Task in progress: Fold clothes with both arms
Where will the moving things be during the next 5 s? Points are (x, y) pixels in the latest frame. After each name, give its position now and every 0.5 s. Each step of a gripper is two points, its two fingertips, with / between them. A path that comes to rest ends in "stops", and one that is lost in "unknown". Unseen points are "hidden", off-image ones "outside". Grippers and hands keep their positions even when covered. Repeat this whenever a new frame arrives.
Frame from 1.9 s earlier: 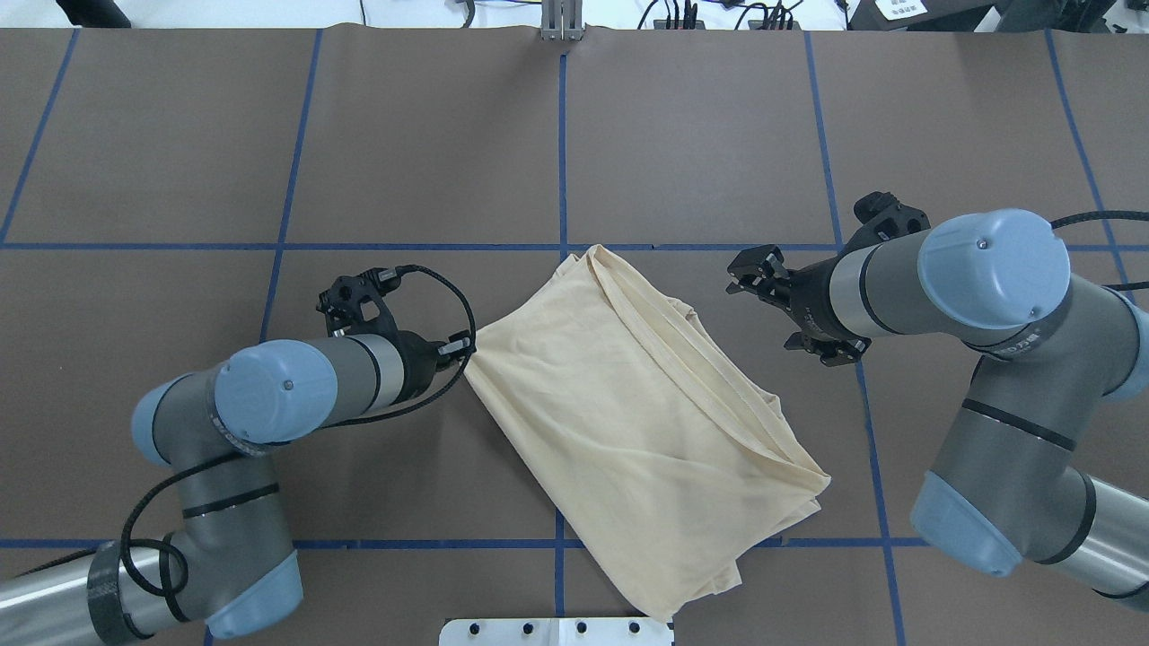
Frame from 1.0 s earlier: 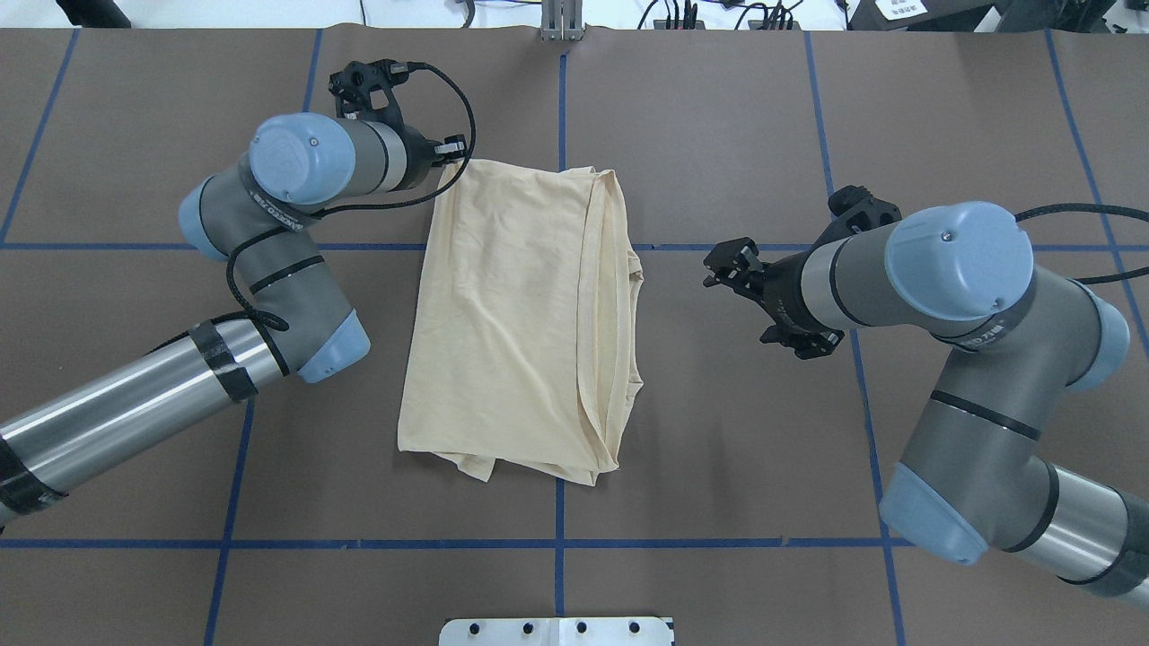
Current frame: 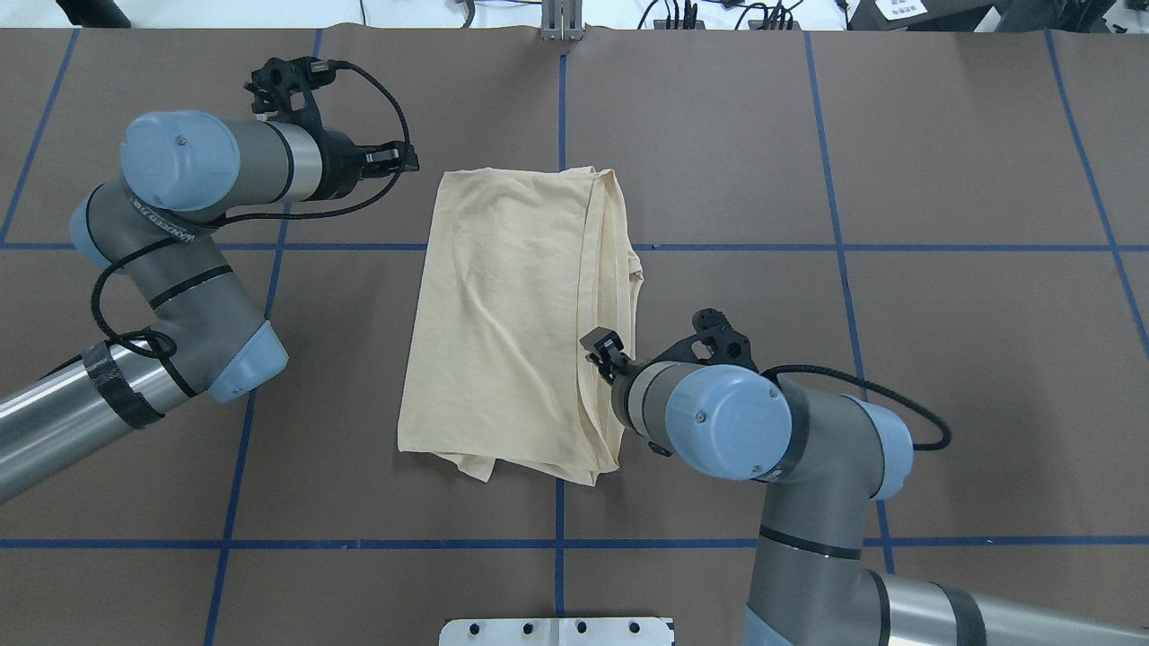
cream shirt: (522, 321) (522, 321) (522, 321) (522, 321) (522, 321) (525, 324) (530, 331) (536, 338) stops
robot's left gripper: (383, 170)/(416, 163) (384, 170)/(417, 163) (386, 172)/(419, 164) (387, 173)/(419, 165) (387, 173)/(419, 165) (387, 173)/(419, 165) (392, 178)/(424, 167) (410, 262)/(439, 245) (436, 407)/(463, 385) (424, 477)/(450, 454) (416, 486)/(443, 464)
robot's right gripper: (585, 381)/(622, 439) (582, 416)/(617, 475) (582, 424)/(617, 482) (583, 432)/(616, 488) (586, 437)/(612, 485) (593, 459)/(595, 461) (610, 455)/(611, 457) (621, 472)/(623, 474) stops

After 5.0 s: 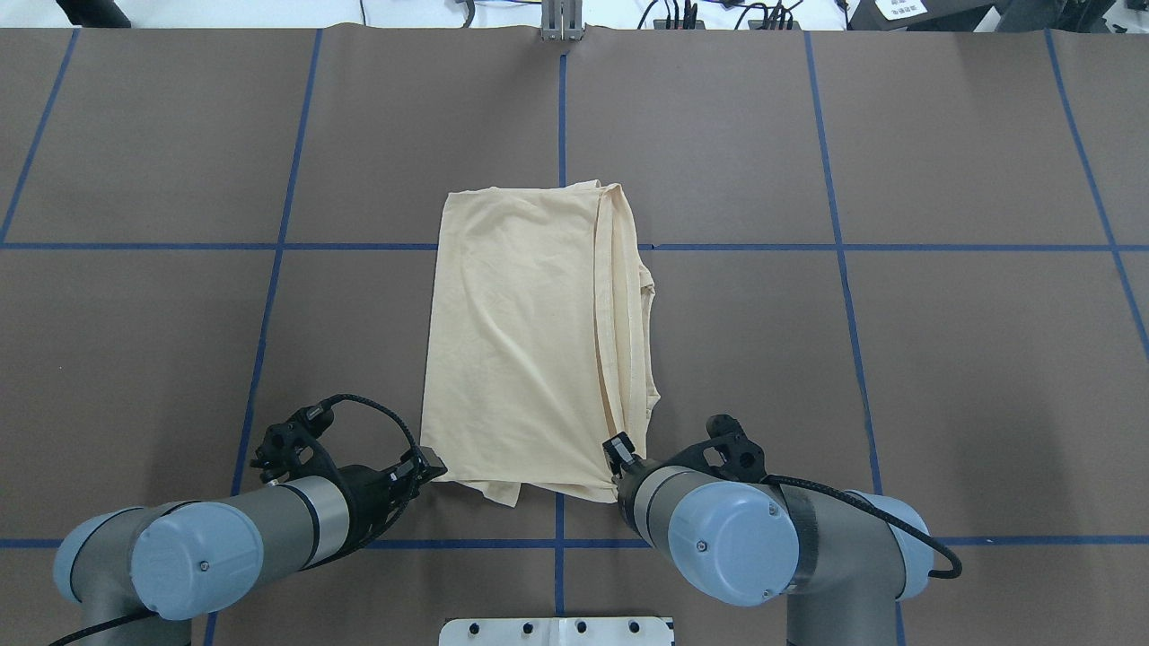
cream shirt: (539, 341) (539, 341) (539, 341) (540, 333) (541, 322) (542, 311) (541, 294) (541, 277) (546, 267) stops
robot's left gripper: (416, 486)/(443, 464) (419, 490)/(440, 473) (429, 482)/(429, 481) (415, 484)/(415, 484) (429, 478)/(429, 478) (435, 340)/(435, 340) (417, 237)/(417, 237) (426, 202)/(426, 202) (398, 170)/(415, 159) (373, 155)/(403, 141) (237, 134)/(271, 138)
robot's right gripper: (621, 479)/(622, 481) (621, 479)/(622, 481) (621, 478)/(622, 480) (623, 478)/(624, 479) (631, 469)/(632, 471) (640, 356)/(641, 358) (629, 263)/(630, 264) (625, 216)/(626, 217) (629, 129)/(646, 146) (678, 71)/(725, 114) (866, 86)/(927, 108)

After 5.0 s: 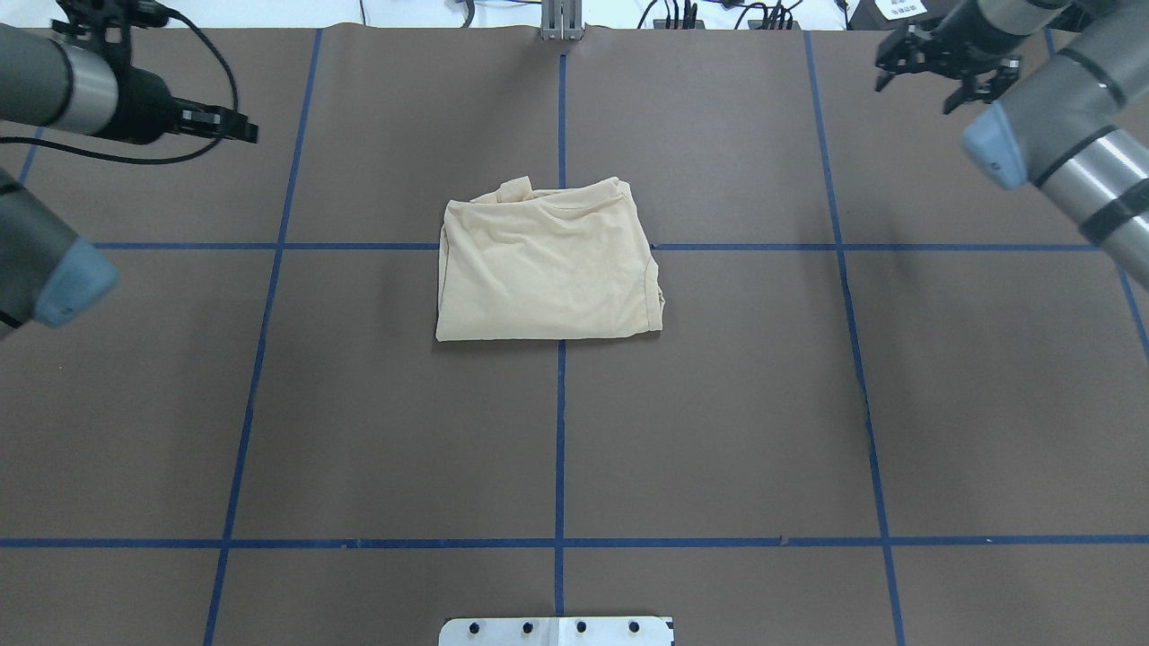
robot's left gripper: (224, 131)/(258, 135) outside/(22, 101) outside outside outside outside outside outside outside outside outside
robot's right gripper: (881, 87)/(943, 107) (1123, 104)/outside outside outside outside outside outside outside stops

